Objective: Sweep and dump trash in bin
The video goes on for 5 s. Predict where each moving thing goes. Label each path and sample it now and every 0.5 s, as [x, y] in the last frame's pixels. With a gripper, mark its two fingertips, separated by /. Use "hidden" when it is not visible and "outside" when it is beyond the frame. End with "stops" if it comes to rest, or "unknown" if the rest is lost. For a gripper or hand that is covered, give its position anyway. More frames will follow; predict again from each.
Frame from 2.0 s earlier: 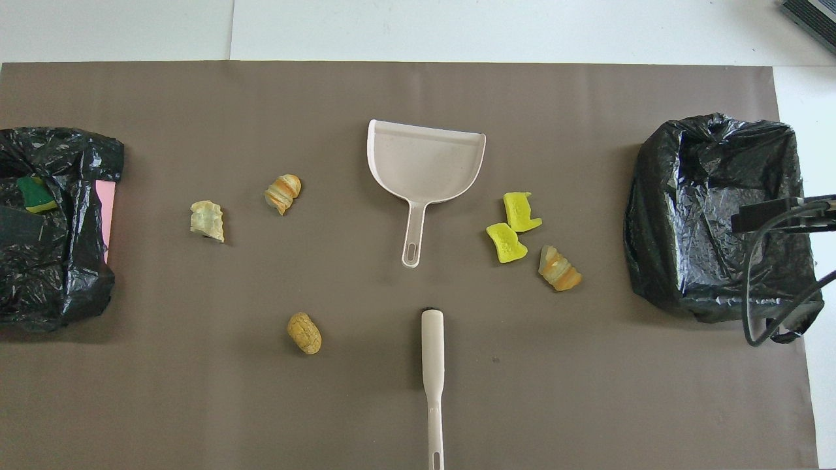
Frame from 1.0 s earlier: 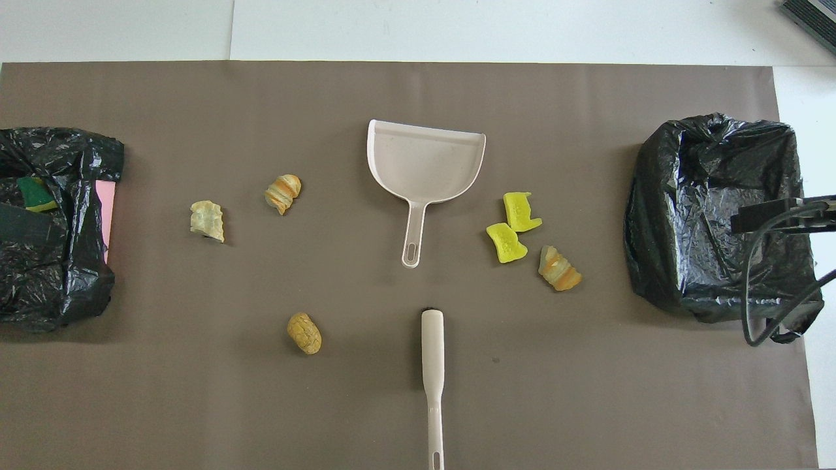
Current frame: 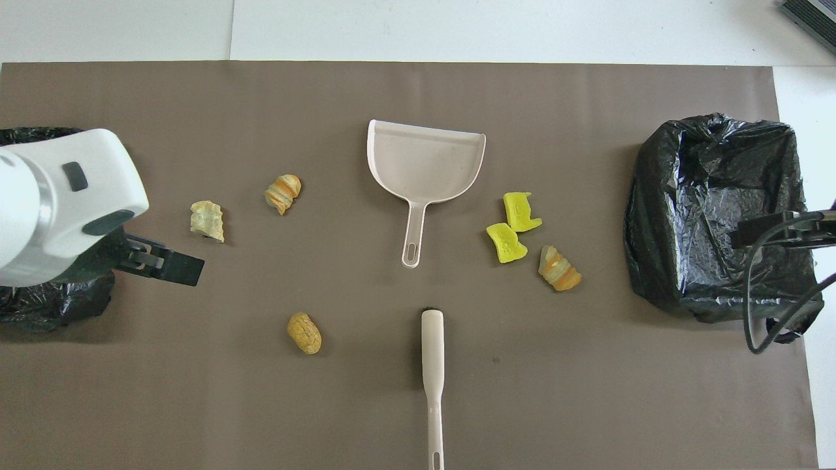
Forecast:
beige hand brush: [434, 385] [434, 385] [434, 385] [434, 385] [434, 385] [434, 385] [431, 383] [407, 373] [339, 337] [250, 291] [174, 252]
robot's left gripper: [194, 269]/[119, 247] [331, 321]/[267, 303] [405, 373]/[349, 359] [446, 404]/[395, 394] [449, 424]/[399, 414] [458, 436]/[410, 425] [442, 431]/[428, 428] [419, 424]/[404, 421] [345, 385]/[329, 384] [260, 331]/[244, 333] [188, 292]/[172, 296]
robot's right gripper: [807, 238]/[736, 239] [796, 242]/[727, 243] [785, 247]/[717, 249] [783, 250]/[715, 251] [782, 250]/[715, 252] [782, 250]/[715, 252] [782, 250]/[715, 252] [779, 250]/[711, 252] [693, 229]/[626, 226] [569, 212]/[513, 199] [470, 214]/[421, 203]

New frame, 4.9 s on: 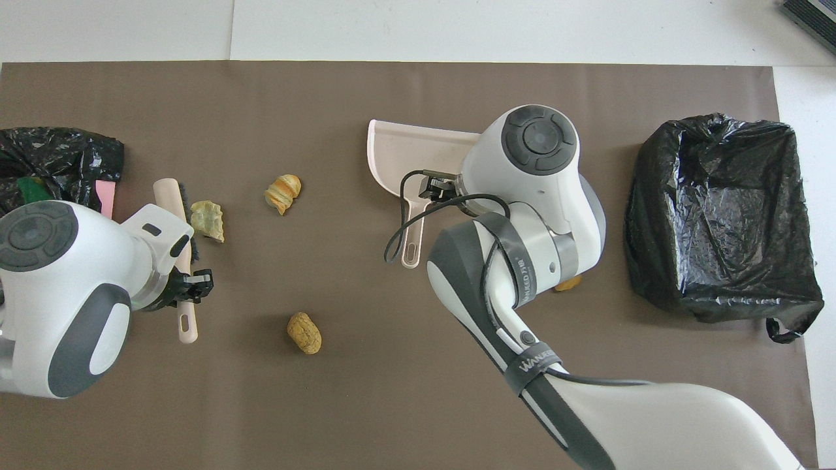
beige dustpan: [425, 171] [425, 171] [425, 171] [425, 172] [441, 170] [451, 219] [423, 245] [418, 246] stops
beige hand brush: [176, 253] [166, 247] [186, 243] [246, 248] [269, 256] [254, 258] [261, 262] [291, 262] [335, 255] [334, 231] [267, 197]
pale croissant piece: [206, 221] [206, 221] [211, 221] [276, 232] [303, 241] [301, 242] [304, 242] [328, 250] [379, 266] [413, 277] [413, 277]
small striped croissant: [282, 193] [282, 193] [282, 193] [285, 192] [317, 192] [319, 192] [319, 192] [322, 192] [327, 192] stops
robot's left gripper: [193, 295]/[178, 299] [183, 285]/[168, 288] [201, 280]/[187, 283] [250, 288]/[236, 287] [265, 295]/[252, 290] [249, 297]/[236, 294] [252, 299]/[239, 296] [294, 311]/[281, 307] [370, 327]/[357, 322] [318, 273]/[305, 269] [239, 231]/[226, 225]
robot's right gripper: [483, 210]/[433, 199] [440, 224]/[393, 214] [440, 231]/[394, 222] [427, 232]/[411, 230] [492, 224]/[476, 233] [532, 237]/[526, 253] [492, 247]/[489, 264] stops

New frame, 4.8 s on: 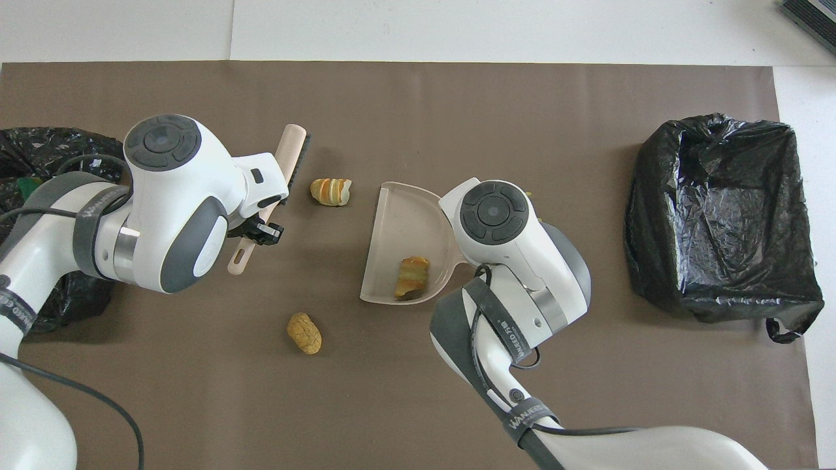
beige dustpan: [417, 247] [417, 247] [417, 247] [414, 249] [415, 261] [421, 297] [421, 301] [421, 302] [421, 302] [422, 301] [447, 289]
beige hand brush: [270, 195] [259, 204] [314, 245] [313, 268] [309, 300] [291, 353] [297, 361] [338, 349] [380, 333] [369, 315] [352, 315]
pale croissant piece: [413, 277] [413, 277] [413, 277] [411, 280] [415, 293] [429, 325] [428, 328] [427, 329] [432, 327] [432, 325] [456, 316]
small striped croissant: [330, 192] [330, 192] [369, 212] [403, 230] [430, 253] [435, 281] [434, 286] [434, 287] [435, 286] [437, 285] [463, 275]
golden oval bread roll: [304, 333] [304, 333] [304, 333] [304, 333] [304, 333] hidden hidden hidden [401, 297] [406, 287] [431, 275]
robot's left gripper: [260, 237]/[247, 232] [241, 242]/[229, 235] [290, 279]/[280, 270] [327, 300]/[315, 292] [315, 337]/[299, 337] [307, 382]/[292, 389] [319, 392]/[306, 400] [365, 382]/[351, 388] [394, 378]/[380, 379] [376, 352]/[362, 353] [356, 347]/[341, 348]
robot's right gripper: [490, 248]/[487, 264] [490, 248]/[487, 264] [490, 248]/[487, 264] [490, 248]/[487, 264] [484, 254]/[482, 271] [497, 266]/[500, 283] [496, 270]/[499, 287] [493, 275]/[496, 292] [494, 274]/[497, 291] [495, 273]/[497, 290] [502, 270]/[504, 287]

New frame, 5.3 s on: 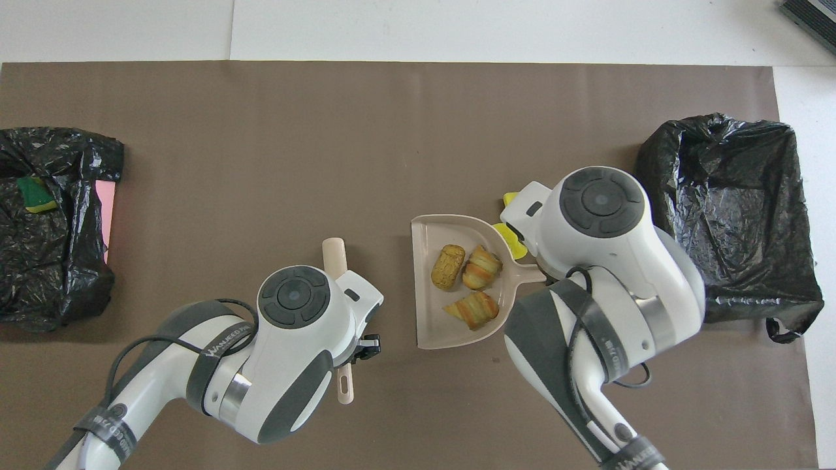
beige dustpan: [465, 281] [601, 247] [764, 233] [798, 221] [794, 224] [797, 228] [751, 211] [638, 186] [507, 171] [442, 165] [395, 180]
beige hand brush: [340, 316] [344, 339] [365, 383] [391, 405] [397, 416] [394, 409] stops
pale croissant piece: [473, 309] [599, 283] [755, 272] [789, 258] [755, 271] [724, 277] hidden hidden [728, 275] stops
small striped croissant: [481, 268] [613, 239] [779, 229] [813, 211] [765, 225] [724, 232] hidden hidden [709, 211] stops
golden oval bread roll: [448, 266] [578, 233] [746, 220] [776, 208] [714, 230] [690, 230] hidden hidden hidden [690, 230] [690, 230]
robot's left gripper: [352, 356]/[338, 358] [356, 376]/[341, 378] [376, 430]/[362, 432] [406, 458]/[392, 460] [410, 469]/outside [407, 460]/[392, 461] [403, 453]/[389, 454] [409, 452]/[383, 454] [407, 403]/[354, 407] [322, 316]/[264, 313] [221, 252]/[158, 242]
robot's right gripper: [552, 260]/[554, 278] [709, 241]/[708, 261] outside outside outside outside outside [769, 188]/[760, 211] [568, 235]/[550, 245] [444, 230]/[426, 230] [395, 242]/[378, 241]

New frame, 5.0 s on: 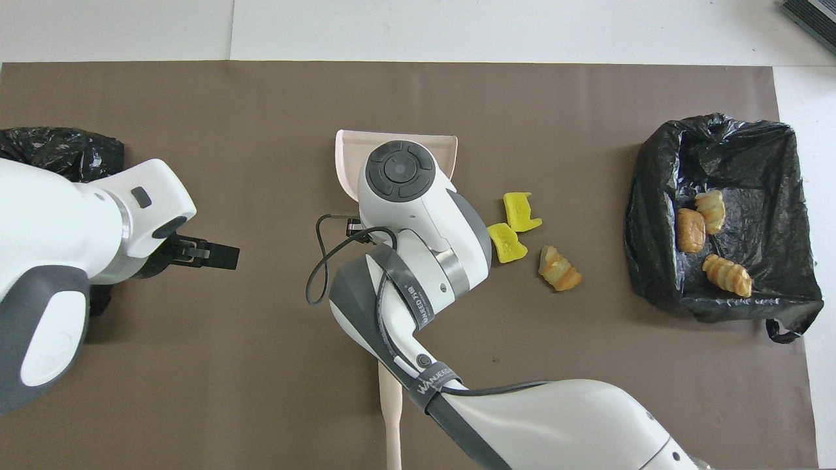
beige hand brush: [391, 407] [391, 407] [391, 407] [391, 407] [391, 407] [391, 407] [391, 407] [391, 407] [390, 408] [390, 407] [457, 363]
robot's left gripper: [224, 254]/[161, 244] [113, 214]/[36, 198] [86, 215]/[4, 199] [68, 197]/outside [55, 203]/outside [51, 206]/outside [52, 207]/outside [58, 209]/outside [142, 215]/[64, 199] [291, 217]/[229, 208] [386, 228]/[335, 223]
robot's right gripper: [395, 242]/[378, 241] [393, 246]/[375, 244] [418, 235]/[371, 229] [465, 283]/[403, 277] [451, 410]/[391, 413] [445, 448]/[390, 451] [429, 456]/[376, 465] [420, 450]/[370, 461] [414, 451]/[378, 460] [404, 453]/[390, 456] [445, 429]/[430, 431]

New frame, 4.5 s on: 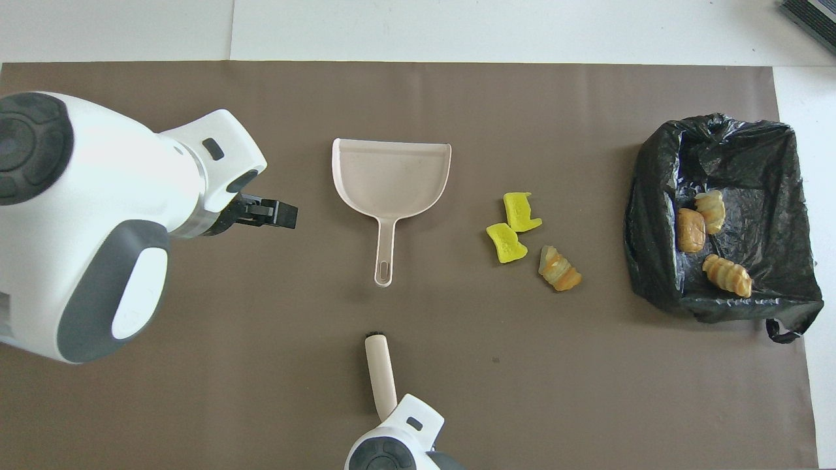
beige dustpan: [391, 187] [391, 187] [391, 187] [391, 185] [392, 183] [389, 181] [387, 181] [383, 178] [371, 179] [367, 203] [380, 225]
beige hand brush: [387, 409] [454, 365] [522, 322] [547, 305] [559, 295] [550, 285] [579, 271] [589, 269] [584, 275] [561, 287] [512, 298]
striped croissant piece: [559, 269] [559, 269] [559, 269] [550, 266] [539, 263] [503, 259] [496, 259] [496, 259] [496, 259] [496, 259] [481, 261]
yellow sponge scrap: [520, 211] [520, 211] [520, 211] [520, 211] [520, 211] [501, 205] [496, 204] stops
yellow sponge scrap: [506, 243] [506, 243] [506, 243] [505, 243] [504, 243] [476, 230] [470, 228] [470, 228] [470, 228] [470, 228] [463, 225]
robot's left gripper: [286, 216]/[224, 207] [384, 227]/[333, 222] [394, 229]/[344, 224] [411, 249]/[366, 244] [391, 243]/[375, 241] [376, 239]/[369, 237] [384, 243]/[355, 235] [370, 237]/[355, 232] [328, 230]/[315, 219] [295, 230]/[289, 215] [308, 239]/[306, 223]
robot's right gripper: [403, 453]/[389, 456] [442, 431]/[427, 433] [527, 365]/[511, 363] [604, 342]/[588, 341] [592, 329]/[578, 330] [538, 329]/[524, 331] [597, 310]/[581, 311] [599, 311]/[583, 312] [598, 314]/[583, 315] [573, 326]/[559, 328] [525, 334]/[511, 335]

